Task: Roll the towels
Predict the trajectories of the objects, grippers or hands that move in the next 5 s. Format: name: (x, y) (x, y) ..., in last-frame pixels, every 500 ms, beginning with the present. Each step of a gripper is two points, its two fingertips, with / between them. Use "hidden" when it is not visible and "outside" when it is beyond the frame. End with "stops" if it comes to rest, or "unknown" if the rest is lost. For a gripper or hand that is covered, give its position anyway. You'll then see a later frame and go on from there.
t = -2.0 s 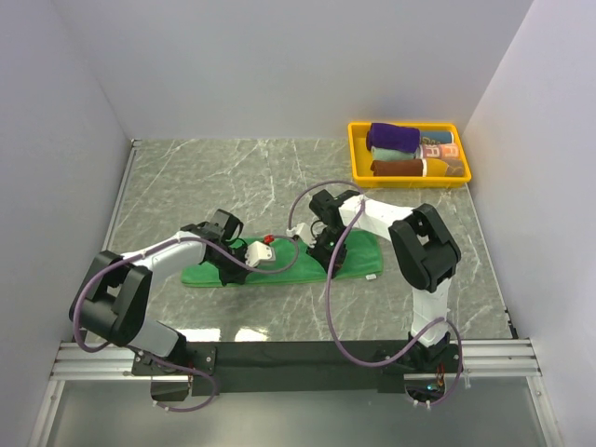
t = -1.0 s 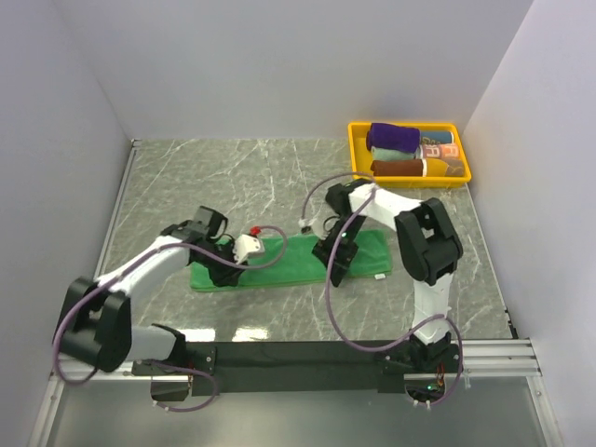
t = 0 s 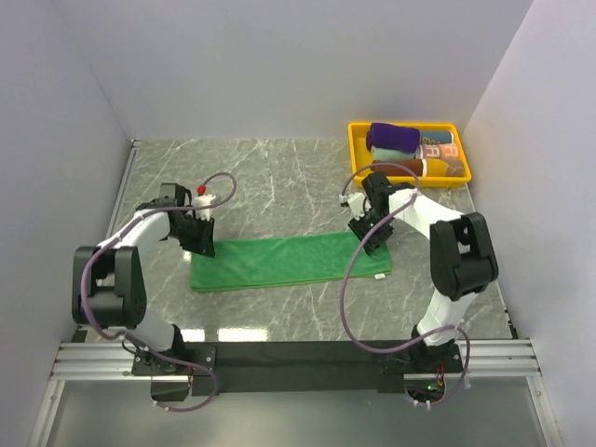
green towel: (292, 261) (294, 254) (296, 250) (297, 250) (303, 250) (300, 250) (288, 250) (287, 250) (287, 251) (286, 251) (274, 240)
robot's left gripper: (212, 253)/(214, 254) (210, 247)/(213, 247) (208, 232)/(217, 234) (206, 230)/(216, 232) (205, 229)/(216, 231) (201, 226)/(214, 227) (194, 232)/(208, 232) (196, 232)/(209, 232) (223, 241)/(225, 242) (236, 250)/(237, 250) (247, 199)/(248, 199)
robot's right gripper: (368, 253)/(375, 248) (375, 247)/(383, 243) (388, 239)/(399, 237) (385, 245)/(393, 245) (406, 242)/(406, 242) (352, 238)/(352, 238) (312, 243)/(312, 243) (304, 244)/(304, 244) (327, 220)/(331, 220) (339, 230)/(341, 230) (321, 270)/(323, 270)

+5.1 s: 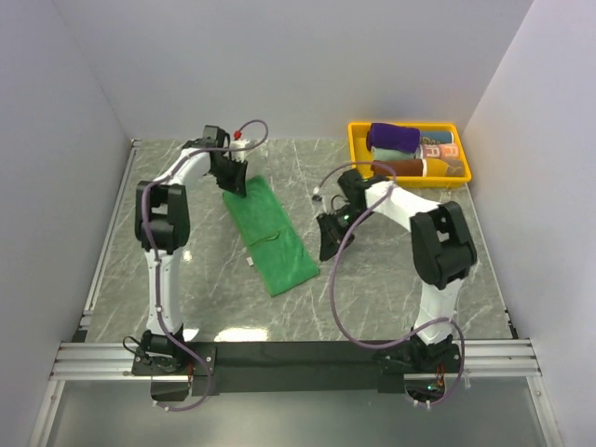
green towel: (270, 236) (270, 236) (272, 233) (273, 232) (272, 231) (269, 230) (270, 244) (273, 250) (271, 245) stops
robot's left gripper: (244, 195)/(246, 195) (243, 217)/(246, 218) (252, 213)/(254, 213) (232, 207)/(239, 210) (257, 267)/(260, 282) (271, 275)/(272, 288) (271, 299)/(271, 299) (272, 295)/(272, 295) (268, 267)/(268, 267) (259, 234)/(265, 247) (259, 274)/(262, 295)
robot's right gripper: (321, 259)/(323, 259) (314, 256)/(317, 256) (308, 278)/(309, 278) (313, 268)/(316, 268) (277, 233)/(281, 232) (275, 248)/(278, 247) (275, 261)/(278, 260) (286, 228)/(290, 227) (297, 235)/(300, 236) (304, 238)/(307, 238) (286, 261)/(288, 260)

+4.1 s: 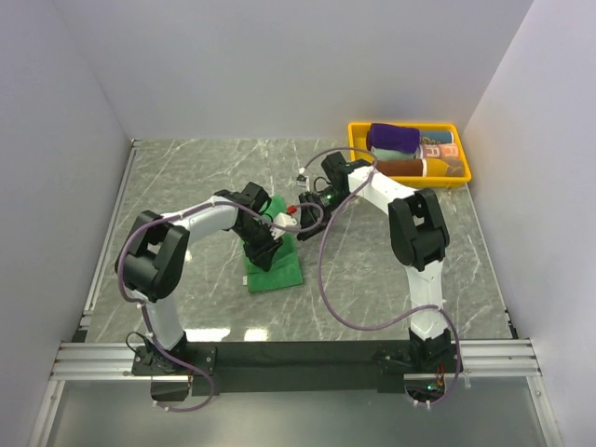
green towel: (270, 244) (269, 244) (269, 244) (268, 244) (270, 247) (270, 248) (267, 251) (264, 253) stops
robot's left gripper: (267, 264)/(269, 269) (256, 234)/(263, 250) (261, 272)/(264, 292) (269, 282)/(269, 289) (267, 288)/(267, 288) (268, 286)/(268, 286) (266, 291)/(266, 291) (263, 291)/(263, 292) (261, 292)/(261, 292) (261, 292)/(261, 292) (251, 279)/(252, 281)
robot's right gripper: (298, 239)/(301, 239) (303, 236)/(307, 236) (286, 266)/(289, 265) (285, 264)/(287, 263) (327, 218)/(334, 213) (327, 276)/(333, 252) (288, 297)/(286, 281) (285, 293)/(283, 278) (286, 296)/(283, 276) (280, 304)/(276, 288) (274, 294)/(274, 294)

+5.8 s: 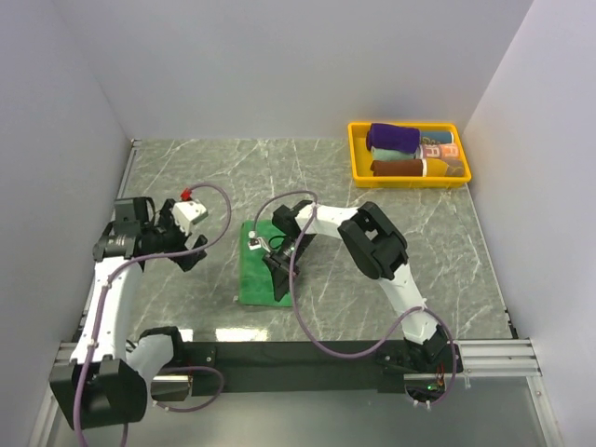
robot's left gripper: (187, 229)/(206, 254) (245, 275)/(246, 295) (264, 287)/(263, 302) (267, 296)/(267, 299) (268, 295)/(268, 297) (267, 290)/(267, 291) (265, 292)/(265, 291) (264, 291)/(264, 291) (239, 263)/(241, 265) (221, 267)/(224, 278) (256, 279)/(255, 294)
robot's right gripper: (277, 301)/(277, 301) (275, 299)/(275, 299) (275, 299)/(275, 299) (278, 292)/(279, 292) (312, 240)/(314, 238) (318, 271)/(322, 263) (271, 301)/(270, 290) (269, 291)/(269, 291) (267, 289)/(267, 289) stops

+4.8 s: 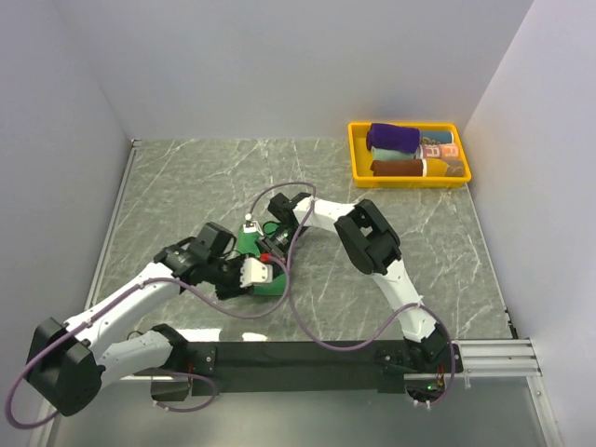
green towel: (263, 259) (264, 259) (264, 258) (264, 256) (263, 256) (262, 258) (262, 257) (263, 259) (263, 267) (264, 271) (268, 272)
robot's left gripper: (246, 278)/(246, 294) (260, 285)/(259, 289) (260, 288)/(260, 288) (262, 279)/(262, 279) (263, 276)/(263, 276) (263, 278)/(263, 278) (262, 277)/(263, 277) (244, 253)/(247, 255) (223, 252)/(229, 258) (258, 274)/(259, 292) (264, 283)/(264, 293)
robot's right gripper: (263, 286)/(263, 286) (264, 285)/(264, 285) (284, 256)/(288, 254) (331, 245)/(334, 242) (313, 273)/(317, 265) (266, 288)/(266, 276) (266, 280)/(266, 280) (266, 276)/(266, 276) (267, 283)/(267, 283) stops

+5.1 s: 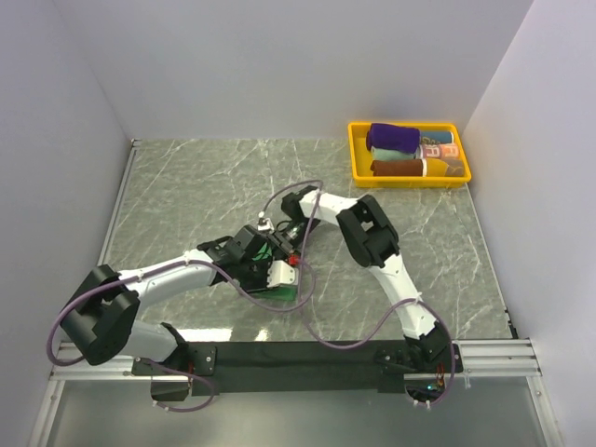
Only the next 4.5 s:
green towel: (269, 272) (268, 269) (268, 266) (268, 266) (266, 267) (263, 268) (263, 281) (263, 285) stops
robot's left gripper: (266, 283)/(266, 293) (268, 281)/(268, 288) (268, 275)/(269, 275) (267, 275)/(269, 275) (266, 274)/(268, 274) (252, 256)/(254, 258) (212, 248)/(218, 254) (238, 279)/(240, 299) (258, 282)/(256, 302) (260, 289)/(260, 290)
robot's right gripper: (274, 279)/(276, 279) (324, 210)/(328, 208) (343, 251)/(347, 248) (278, 277)/(279, 264) (271, 278)/(270, 274) (266, 278)/(266, 278) (267, 287)/(267, 287) (265, 289)/(265, 289) (266, 287)/(266, 287) (280, 267)/(284, 266)

